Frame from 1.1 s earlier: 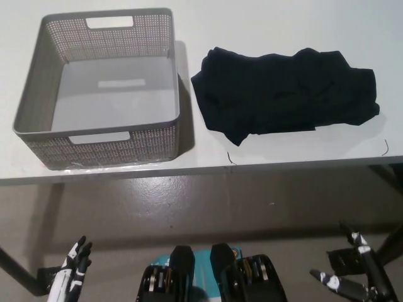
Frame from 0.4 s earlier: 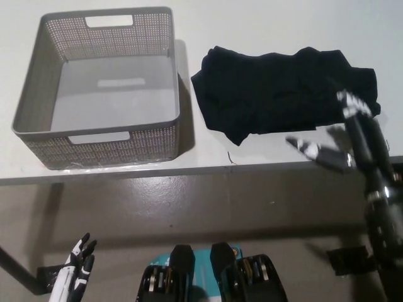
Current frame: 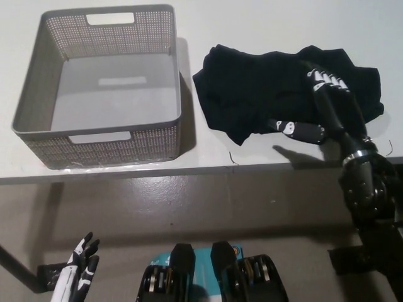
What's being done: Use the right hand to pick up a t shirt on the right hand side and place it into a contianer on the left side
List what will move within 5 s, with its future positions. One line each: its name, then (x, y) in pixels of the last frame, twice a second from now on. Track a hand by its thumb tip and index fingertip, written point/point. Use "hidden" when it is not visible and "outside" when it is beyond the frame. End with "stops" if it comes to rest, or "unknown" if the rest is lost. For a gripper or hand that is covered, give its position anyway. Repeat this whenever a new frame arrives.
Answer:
black t-shirt: (281, 92) (281, 92) (283, 92) (287, 93) (305, 100) (322, 94) (322, 50) (269, 33) (181, 42) (147, 55) (137, 92)
left robot hand: (96, 256)/(91, 233) (100, 252)/(94, 228) (96, 252)/(96, 228) (95, 252)/(97, 228) (96, 252)/(98, 228) (97, 253)/(99, 229) (98, 254)/(102, 230) (108, 255)/(112, 232) (133, 254)/(131, 230) (137, 255)/(139, 232) (139, 257)/(139, 235)
right robot hand: (268, 123)/(300, 62) (261, 136)/(283, 79) (266, 145)/(279, 98) (277, 133)/(292, 93) (313, 104)/(319, 93) (337, 77)/(352, 70) (339, 1)/(355, 0) outside outside (108, 13)/(127, 1) (77, 38)/(94, 15)

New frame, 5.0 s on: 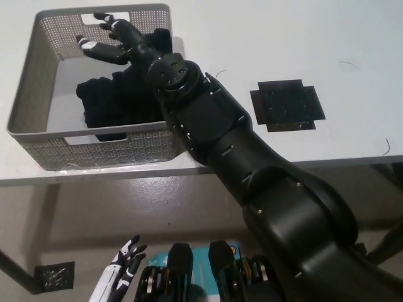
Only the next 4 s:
left robot hand: (139, 257)/(139, 235) (139, 262)/(138, 239) (136, 264)/(137, 242) (131, 264)/(133, 243) (121, 264)/(124, 241) (115, 264)/(117, 241) (109, 265)/(111, 241) stops
right robot hand: (77, 38)/(94, 15) (52, 43)/(69, 9) (131, 87)/(150, 27) (234, 194)/(245, 123) (301, 282)/(325, 216) (322, 297)/(353, 236) (326, 301)/(354, 242) (321, 300)/(349, 240) (319, 300)/(345, 241)

